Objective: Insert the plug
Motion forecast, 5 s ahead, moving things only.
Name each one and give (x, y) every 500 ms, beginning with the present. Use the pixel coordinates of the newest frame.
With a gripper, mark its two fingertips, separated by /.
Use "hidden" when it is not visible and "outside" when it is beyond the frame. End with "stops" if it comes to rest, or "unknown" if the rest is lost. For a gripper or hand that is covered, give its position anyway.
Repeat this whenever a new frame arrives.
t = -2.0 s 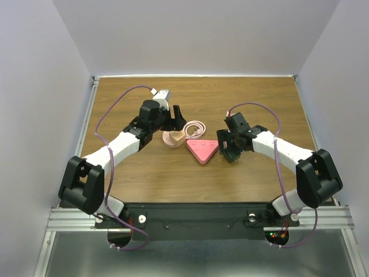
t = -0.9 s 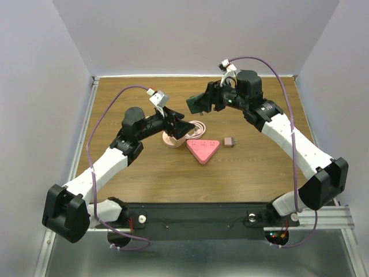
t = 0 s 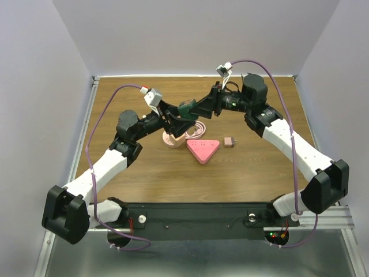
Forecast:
dark green cube plug: (187, 109) (186, 110) (187, 116) (192, 127) (194, 134) (195, 138) (197, 140) (202, 134) (209, 126) (214, 122) (219, 123)
robot's left gripper: (186, 110)/(195, 122) (189, 110)/(195, 122) (191, 117)/(196, 128) (192, 126)/(197, 136) (194, 133)/(198, 142) (197, 137)/(200, 148) (198, 139)/(201, 149) (197, 135)/(203, 145) (187, 130)/(198, 137) (164, 128)/(181, 128) (161, 135)/(178, 131)
robot's right gripper: (188, 111)/(192, 106) (189, 111)/(190, 105) (190, 117)/(192, 111) (194, 123)/(200, 117) (196, 130)/(202, 122) (197, 139)/(199, 130) (198, 139)/(199, 132) (201, 133)/(204, 126) (207, 126)/(212, 119) (212, 119)/(221, 115) (215, 120)/(225, 116)

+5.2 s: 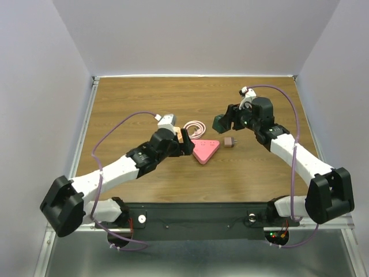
dark green cube plug: (221, 123) (223, 122) (224, 121) (222, 125) (222, 126) (221, 128) (217, 135) (214, 136) (216, 131) (215, 135) (209, 141)
pink triangular power strip: (203, 149) (203, 149) (204, 148) (207, 142) (208, 142) (207, 142) (205, 142) (202, 141) (202, 141) (202, 141) (201, 138)
round pink socket with beige cube: (174, 136) (173, 136) (174, 136) (175, 133) (175, 133) (175, 133) (175, 133) (174, 132) (174, 132) (174, 132) (173, 129)
coiled pink cable: (194, 130) (194, 130) (194, 129) (192, 123) (192, 123) (192, 123) (192, 123) (191, 122) (191, 122) (192, 122) (192, 119)
robot's left gripper: (176, 145)/(194, 145) (193, 154)/(211, 156) (192, 156)/(206, 160) (197, 157)/(199, 158) (197, 157)/(198, 158) (191, 156)/(200, 160) (186, 151)/(196, 154) (177, 143)/(187, 145) (179, 145)/(190, 146) (176, 145)/(187, 145) (176, 139)/(186, 139)
robot's right gripper: (218, 120)/(228, 117) (221, 118)/(232, 115) (221, 118)/(232, 115) (218, 123)/(228, 121) (217, 122)/(228, 120) (217, 122)/(227, 120) (216, 132)/(226, 130) (207, 137)/(216, 133) (211, 126)/(221, 123) (211, 132)/(221, 129) (205, 139)/(214, 136)

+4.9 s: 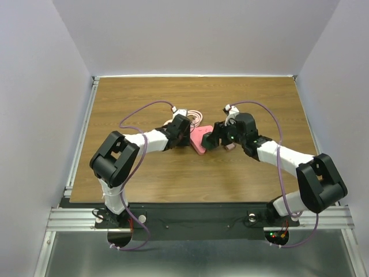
dark green cube plug: (209, 141) (207, 139) (204, 138) (202, 136) (202, 136) (203, 137) (204, 135) (202, 136) (201, 137) stops
robot's left gripper: (177, 140)/(187, 140) (175, 137)/(185, 137) (182, 133)/(192, 132) stops
robot's right gripper: (206, 138)/(215, 135) (205, 137)/(213, 131) (201, 136)/(209, 130) (200, 136)/(207, 129) (200, 135)/(208, 129) (201, 137)/(209, 131) (202, 134)/(210, 128) (199, 136)/(207, 131) (199, 136)/(207, 130) (197, 136)/(206, 130) (195, 136)/(204, 129)

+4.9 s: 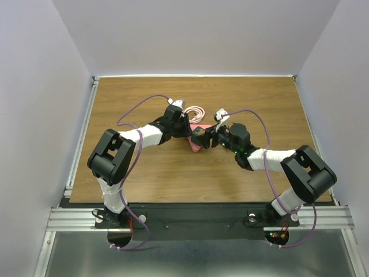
dark green cube plug: (199, 136) (198, 137) (199, 138) (199, 137) (199, 137) (198, 136) (199, 138) (198, 138) (195, 139) (193, 139) (191, 139)
pink triangular power strip: (198, 136) (198, 136) (198, 136) (198, 136) (198, 136) (198, 136) (198, 136) (198, 135) (196, 133) (195, 131) (193, 129)
robot's left gripper: (185, 132)/(192, 132) (185, 132)/(192, 132) (185, 132)/(191, 132) (185, 132)/(191, 132) (185, 133)/(192, 132) (185, 133)/(191, 132) (185, 133)/(191, 132) (185, 133)/(191, 132) (185, 132)/(190, 132) (185, 131)/(190, 131) (183, 125)/(188, 125)
robot's right gripper: (196, 136)/(204, 129) (195, 137)/(204, 130) (196, 138)/(206, 131) (197, 137)/(206, 131) (197, 136)/(206, 129) (196, 136)/(205, 129) (196, 138)/(206, 131) (194, 140)/(203, 132) (193, 142)/(203, 135) (191, 141)/(201, 135) (188, 147)/(199, 142)

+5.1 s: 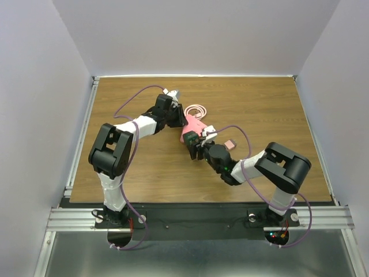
dark green cube plug: (191, 139) (192, 140) (191, 138) (198, 132) (221, 112) (224, 112) (225, 113) (226, 115) (226, 115) (224, 115) (217, 123)
pink triangular power strip: (193, 128) (197, 123) (201, 125) (198, 124) (201, 125) (201, 125) (202, 125) (204, 126) (208, 127) (210, 131) (210, 134)
round pink socket with beige cube: hidden hidden (175, 115) (175, 115) hidden hidden (175, 116) (175, 116) (174, 116) (174, 116) (166, 111)
coiled pink cable: (195, 113) (195, 113) (195, 113) (195, 113) (195, 113) (195, 113) (195, 113) hidden (195, 113) (195, 113) (188, 113)
robot's left gripper: (184, 124)/(188, 123) (186, 123)/(190, 123) (184, 135)/(186, 135) (179, 135)/(184, 135) (181, 116)/(192, 120) (190, 116)/(198, 125) (195, 114)/(203, 123) (201, 117)/(207, 124) (207, 118)/(212, 122) (203, 127)/(209, 127) (193, 129)/(207, 128)
robot's right gripper: (187, 147)/(198, 142) (188, 148)/(199, 143) (190, 146)/(201, 140) (196, 139)/(207, 133) (219, 118)/(232, 116) (223, 119)/(235, 117) (221, 120)/(233, 117) (222, 122)/(233, 119) (222, 124)/(234, 120) (220, 123)/(231, 119) (213, 133)/(223, 128)

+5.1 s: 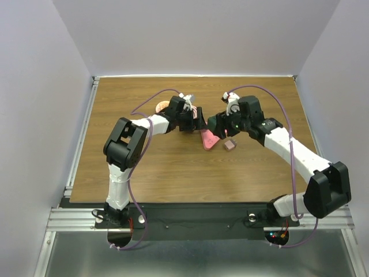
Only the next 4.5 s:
dark green cube plug: (216, 124) (213, 130) (215, 133) (214, 134) (214, 134) (216, 136) (218, 138) (218, 141) stops
robot's left gripper: (193, 129)/(207, 128) (191, 128)/(205, 128) (188, 121)/(201, 128) (200, 123)/(210, 139) (206, 126)/(215, 145) (209, 128)/(218, 145) (213, 130)/(223, 146) (213, 135)/(225, 147) stops
robot's right gripper: (213, 132)/(222, 127) (214, 139)/(223, 135) (215, 138)/(225, 135) (213, 139)/(223, 137) (213, 139)/(222, 138) (212, 142)/(220, 141) (216, 141)/(225, 140) (213, 133)/(227, 130) (214, 139)/(228, 136) (213, 141)/(222, 139)

